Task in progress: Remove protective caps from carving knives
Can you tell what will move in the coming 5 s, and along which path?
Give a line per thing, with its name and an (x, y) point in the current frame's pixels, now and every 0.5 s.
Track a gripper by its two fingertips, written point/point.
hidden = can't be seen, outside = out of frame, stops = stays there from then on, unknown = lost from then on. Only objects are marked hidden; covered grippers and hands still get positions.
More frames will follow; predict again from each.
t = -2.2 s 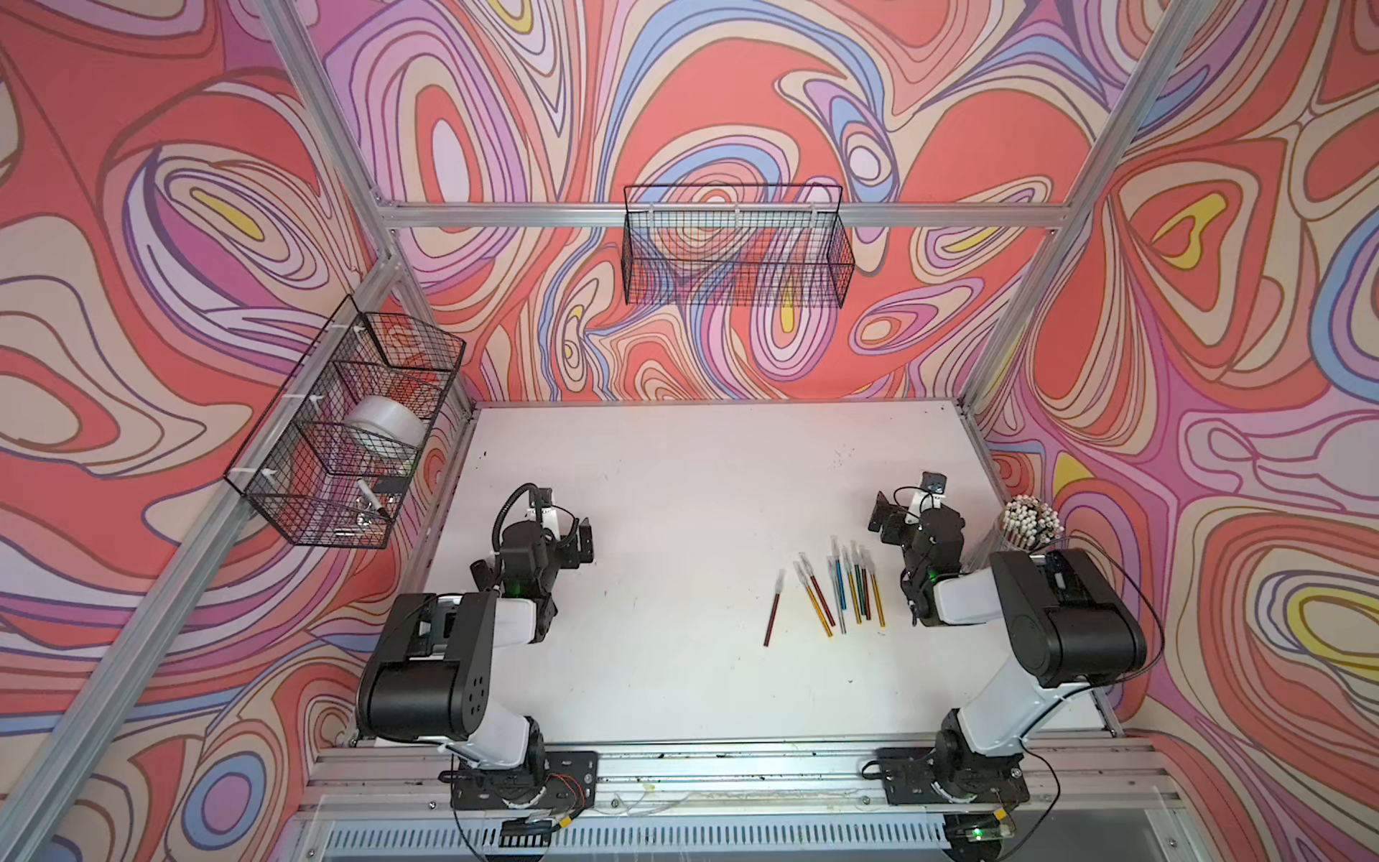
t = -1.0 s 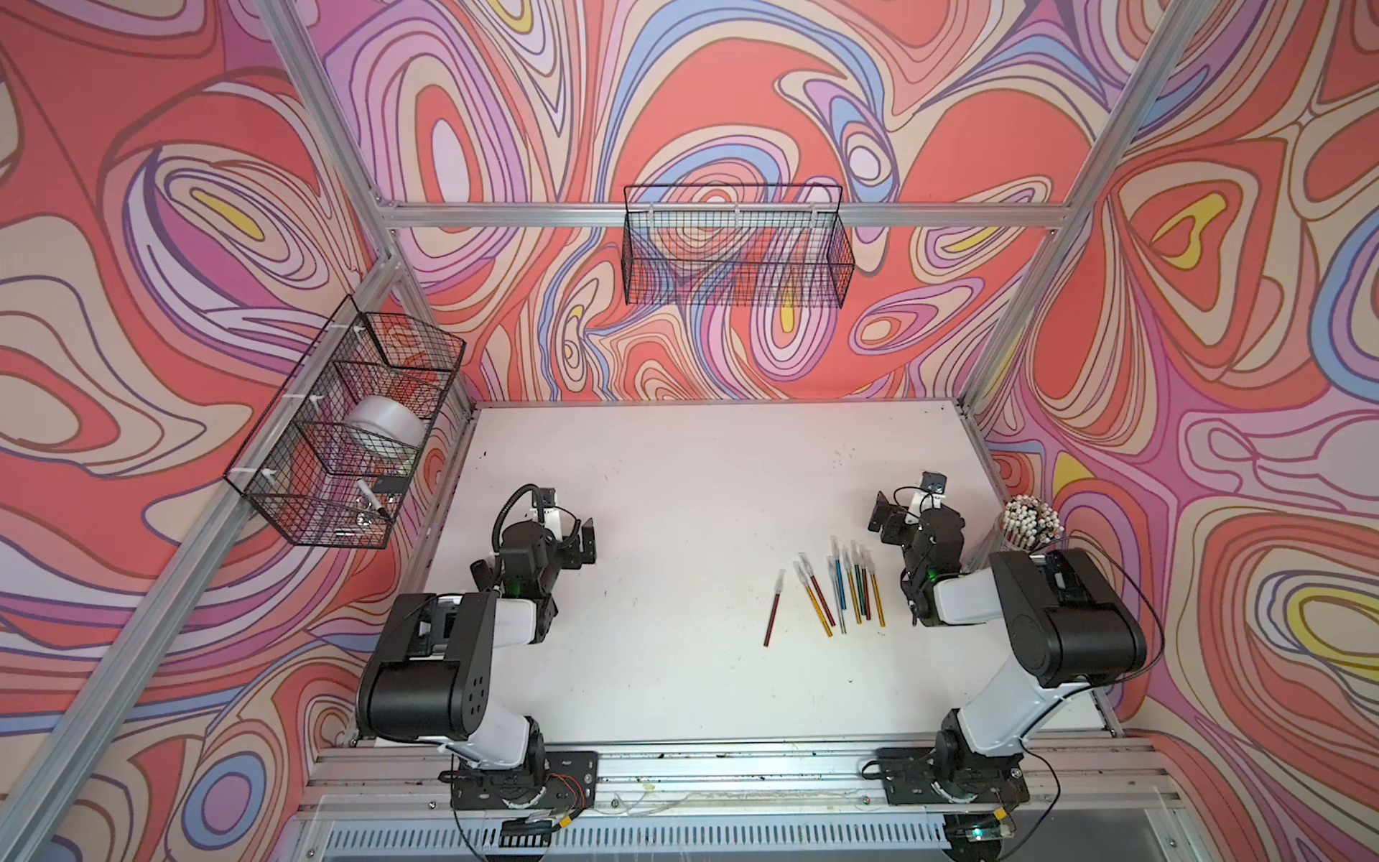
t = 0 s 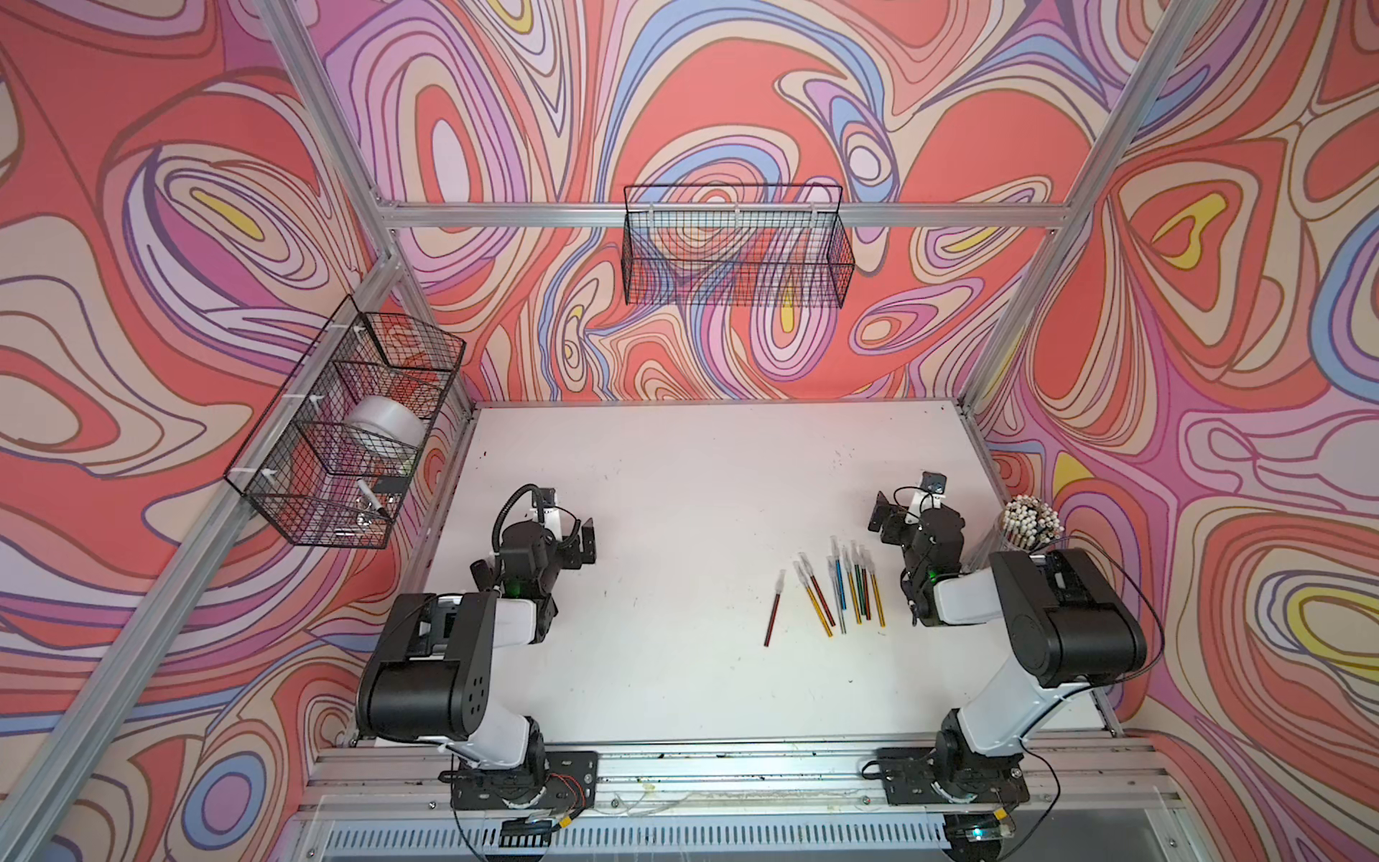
robot's left gripper: (541, 520)/(591, 521) (527, 505)/(582, 500) (592, 543)/(640, 533) (660, 595)/(711, 593) (722, 604)/(764, 611) (756, 611)/(777, 616) stops
robot's right gripper: (879, 495)/(930, 502) (894, 478)/(947, 490) (855, 493)/(906, 508) (854, 528)/(904, 546) (843, 548)/(891, 562) (843, 558)/(892, 571) stops

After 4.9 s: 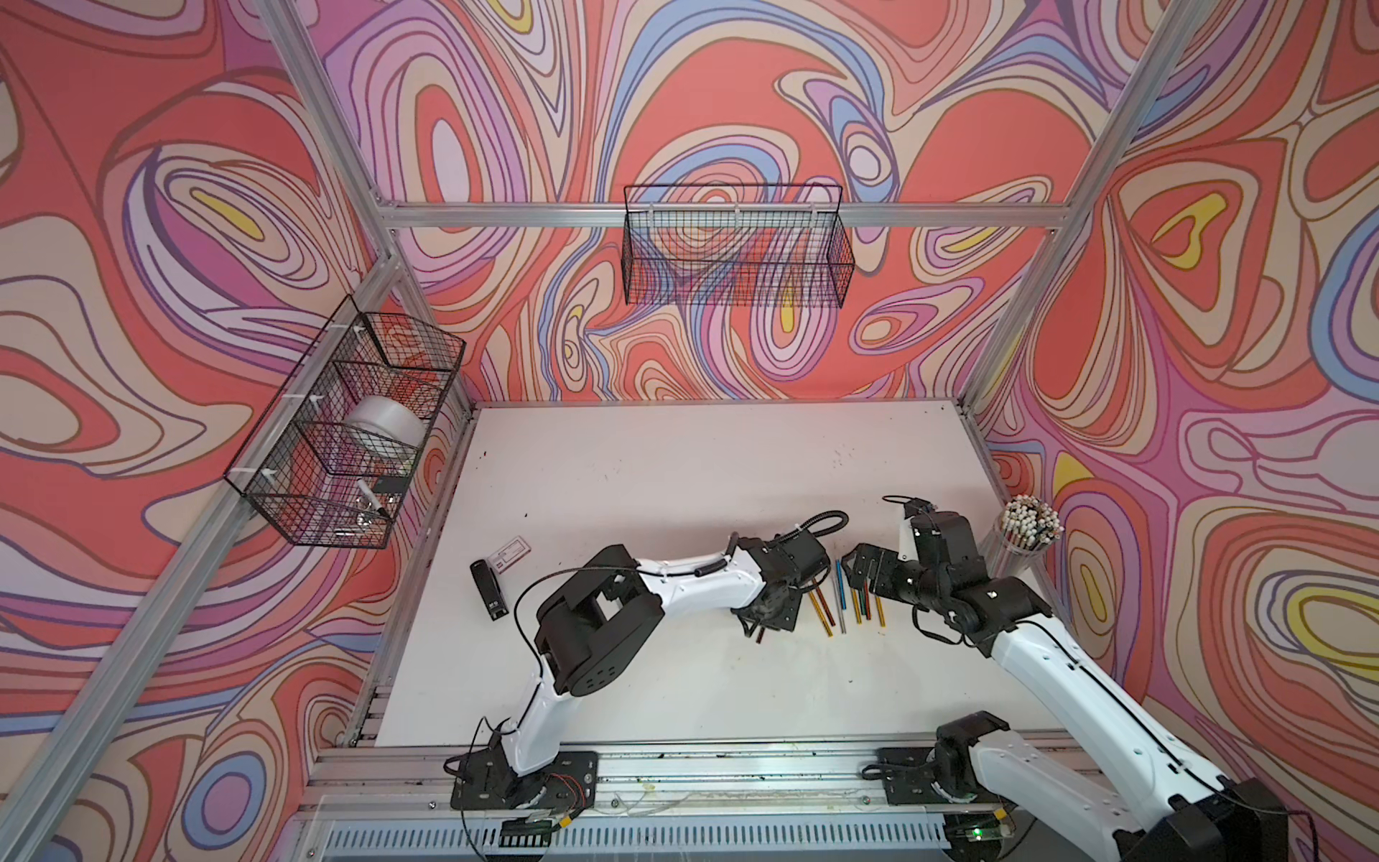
red carving knife: (767, 608) (767, 608) (767, 608) (765, 606) (760, 581) (758, 565) stops
robot's left gripper: (765, 614)/(774, 617) (766, 614)/(774, 617) (767, 615)/(772, 616) (767, 613)/(772, 614) (758, 589)/(763, 590) (754, 571)/(759, 571) (759, 567)/(764, 568) stops
robot's right gripper: (844, 561)/(893, 575) (844, 564)/(894, 577) (846, 561)/(895, 576) (843, 559)/(889, 578) (832, 553)/(868, 571) (813, 526)/(832, 540) (800, 498)/(815, 510) (782, 499)/(798, 509) (773, 509)/(786, 516) (764, 518)/(776, 524) (764, 515)/(773, 519)

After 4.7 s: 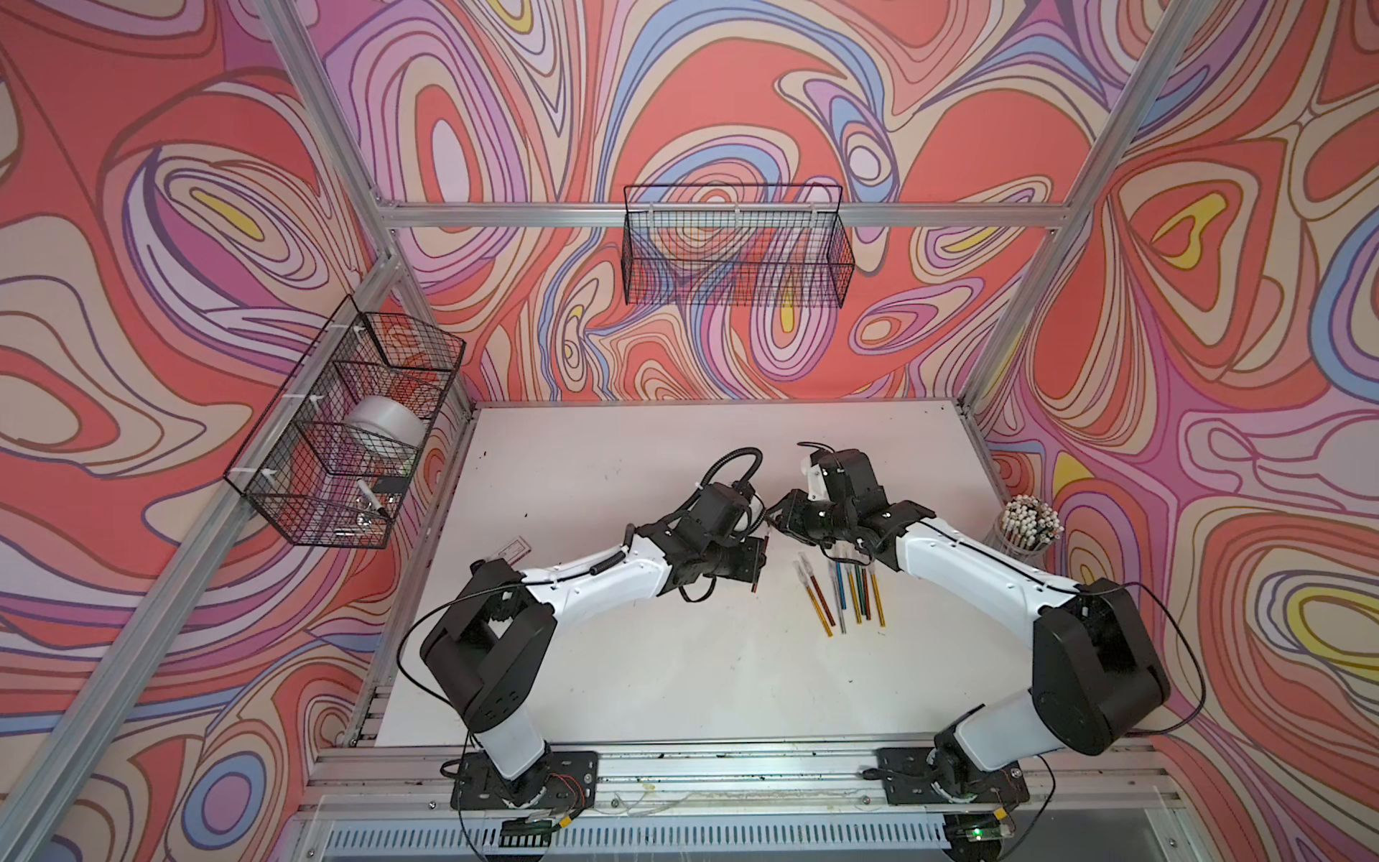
clear protective cap: (769, 524) (769, 524) (769, 523) (768, 522) (767, 522) (765, 520) (763, 519) (760, 516) (755, 509) (751, 501) (755, 490)
robot's right gripper: (764, 515)/(775, 521) (764, 516)/(772, 520) (764, 519)/(770, 522) (763, 520)/(768, 522) (760, 518)/(765, 520) (755, 517)/(759, 519) (752, 513)/(756, 515) (752, 512)/(756, 514) (752, 512)/(756, 515) (746, 507)/(751, 510) (758, 474)/(763, 477)

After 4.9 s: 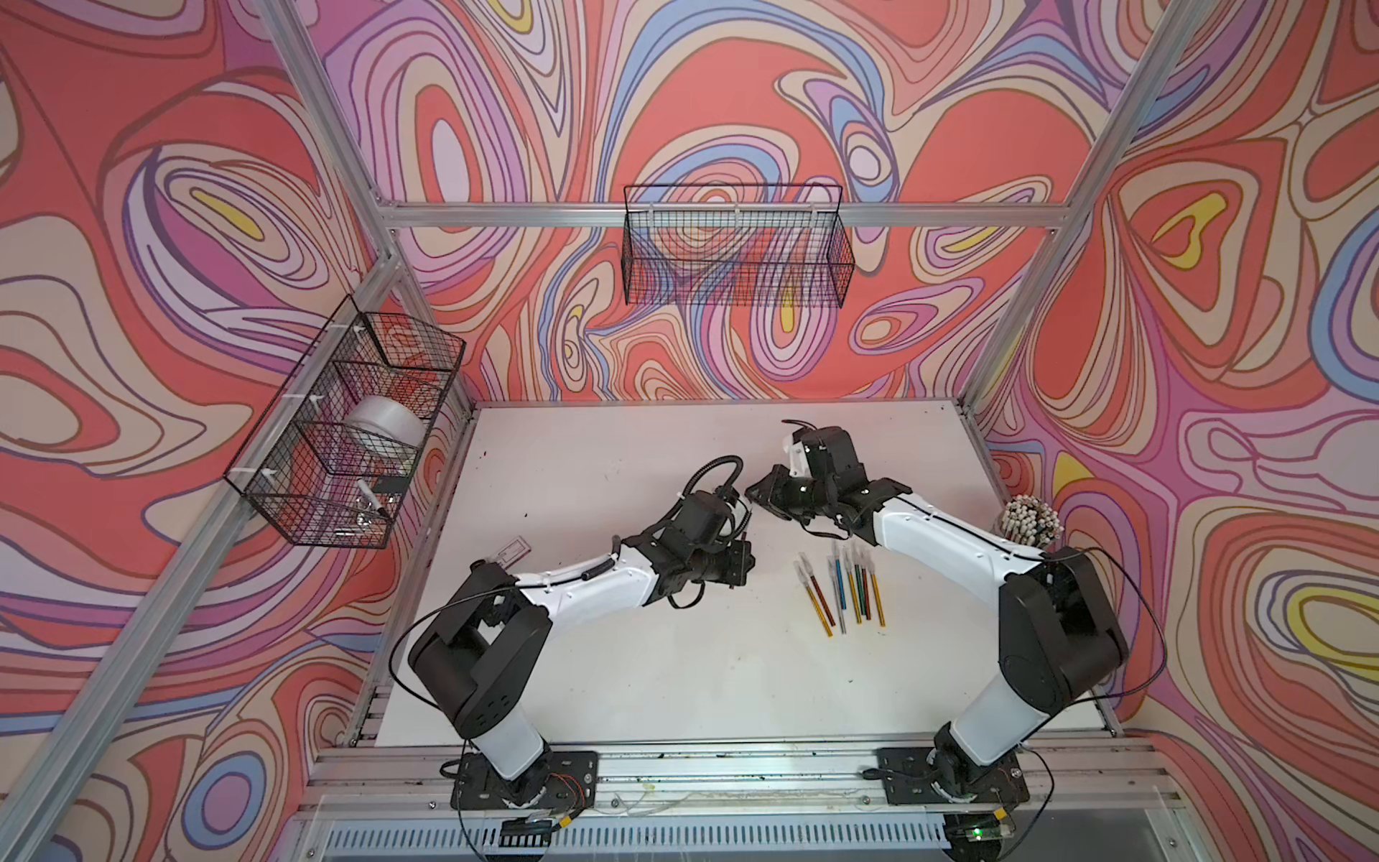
red carving knife: (739, 556) (739, 563) (737, 563) (734, 562) (733, 560) (729, 559) (712, 549) (692, 537) (664, 524) (647, 514) (633, 507)
clear protective cap: (748, 496) (782, 469) hidden hidden hidden hidden hidden hidden hidden hidden hidden
robot's left gripper: (752, 562)/(755, 563) (752, 578)/(755, 578) (748, 573)/(751, 573) (745, 573)/(748, 573) (743, 571)/(747, 572) (738, 568)/(742, 569) (730, 566)/(734, 567) (698, 549)/(702, 549) (665, 539)/(669, 539) (646, 531)/(649, 531) (633, 528)/(636, 528)
robot's right gripper: (748, 492)/(752, 495) (776, 456)/(780, 459) (820, 488)/(826, 489) (828, 498)/(834, 499) (829, 502)/(837, 502) (829, 507)/(837, 508) (828, 507)/(840, 507) (821, 513)/(836, 514) (783, 520)/(817, 519) stops

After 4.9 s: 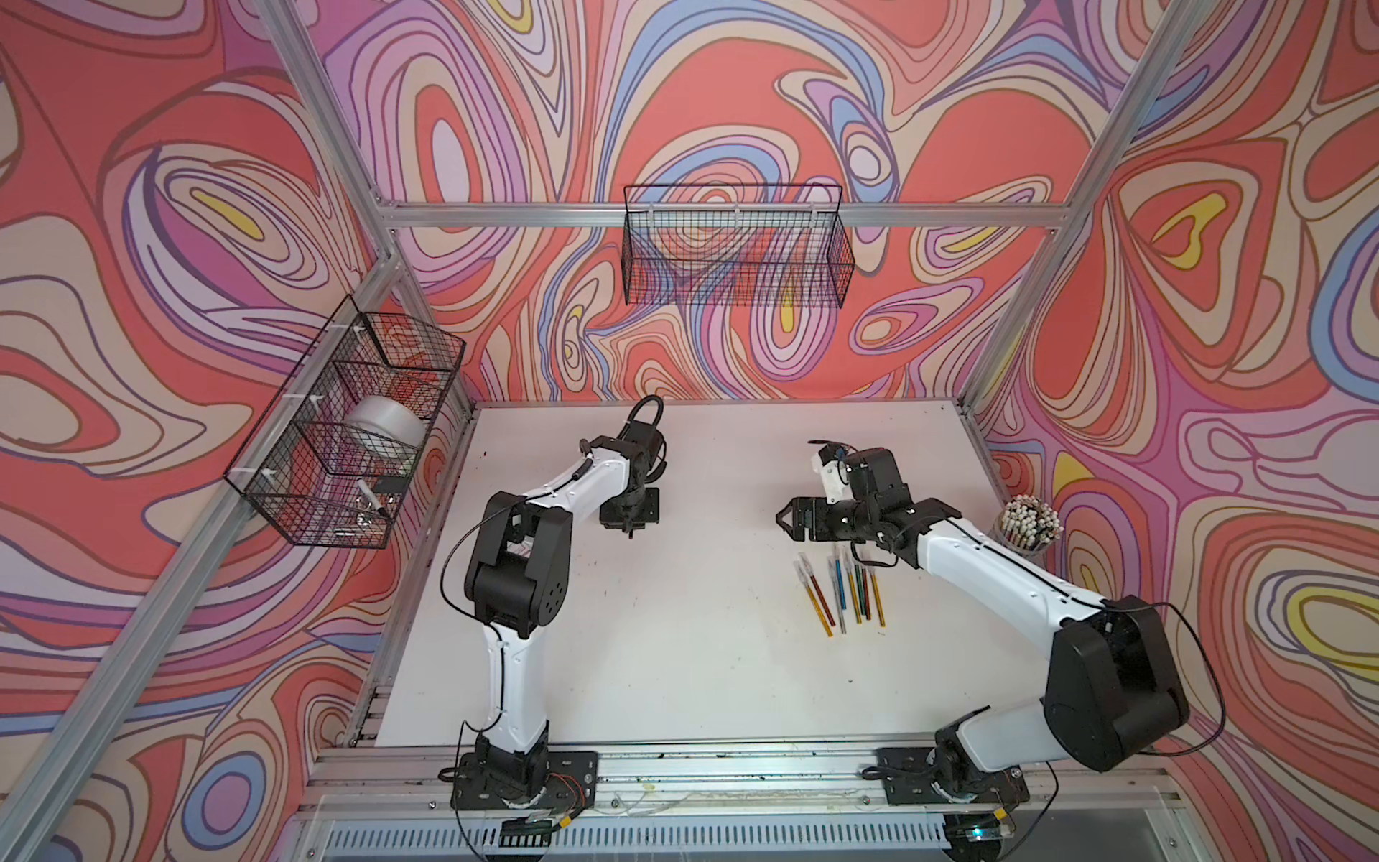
robot's left gripper: (633, 526)/(636, 526) (630, 532)/(634, 531) (630, 533)/(634, 533) (630, 534)/(634, 534) (629, 534)/(634, 534) (628, 534)/(634, 534) (629, 532)/(633, 532) (626, 532)/(634, 531) (628, 529)/(639, 529) (662, 548)/(677, 546) (693, 581)/(707, 581)
robot's right gripper: (777, 519)/(816, 518) (775, 519)/(813, 518) (775, 519)/(814, 518) (777, 520)/(815, 519) (778, 520)/(817, 520) (778, 520)/(817, 520) (778, 520)/(817, 520) (778, 520)/(817, 519) (783, 521)/(822, 521) (804, 557)/(827, 557) (806, 584)/(819, 584)

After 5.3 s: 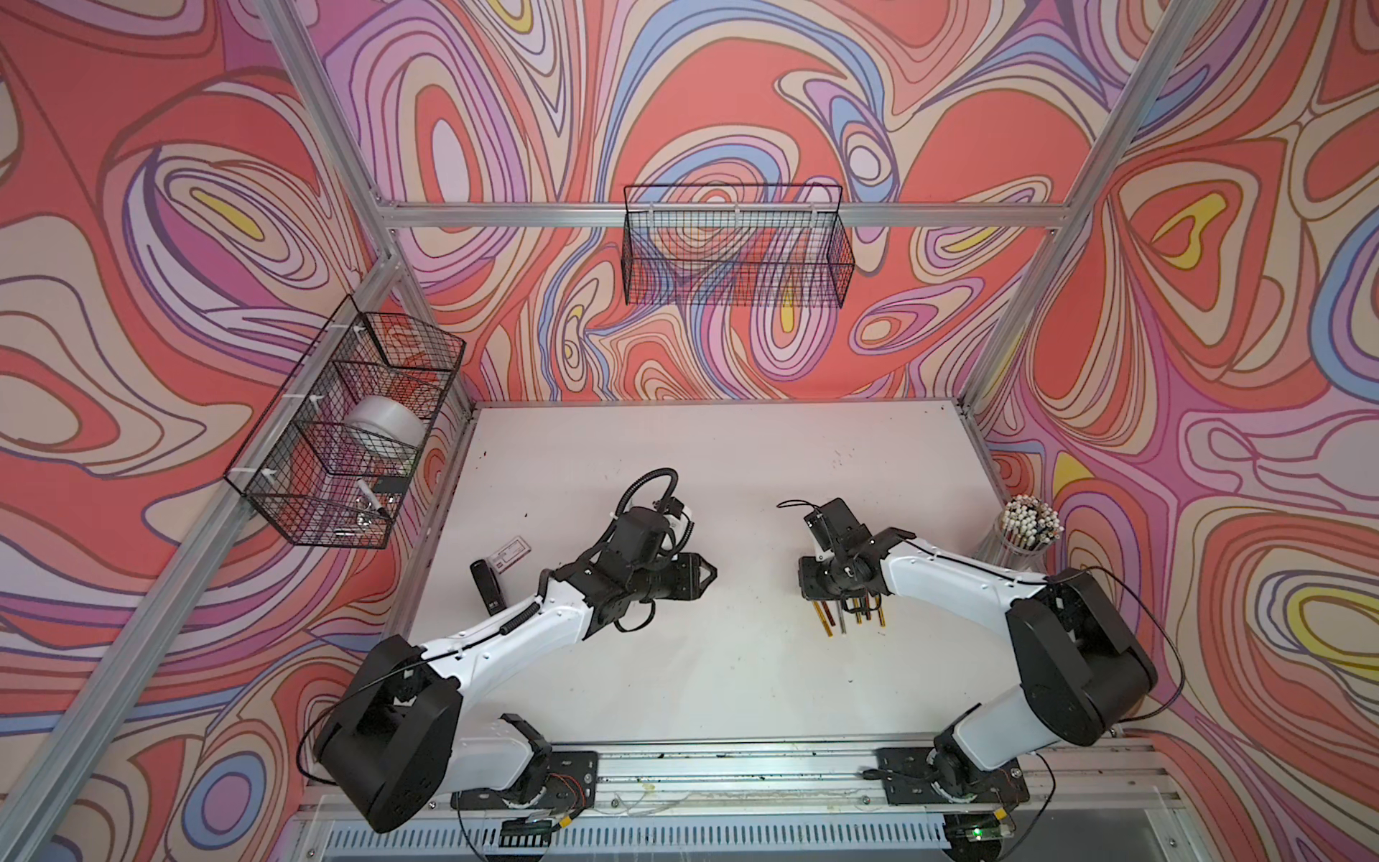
yellow carving knife: (814, 601) (812, 601) (810, 601) (793, 580) (764, 551) (751, 547) (746, 549) (745, 550) (741, 562) stops
robot's left gripper: (700, 573)/(716, 573) (706, 574)/(724, 575) (702, 575)/(732, 577) (702, 578)/(741, 583) (726, 580)/(749, 579) (741, 573)/(753, 570) (749, 567)/(756, 564) (753, 564)/(755, 564) (748, 576)/(750, 576) (751, 581)/(753, 581) (757, 582)/(759, 582)
robot's right gripper: (805, 587)/(815, 587) (806, 591)/(813, 591) (805, 591)/(811, 591) (786, 568)/(790, 568) (756, 529)/(760, 529) (746, 528)/(748, 529) (741, 532)/(744, 533) (738, 533)/(746, 535) (737, 511)/(752, 515) stops

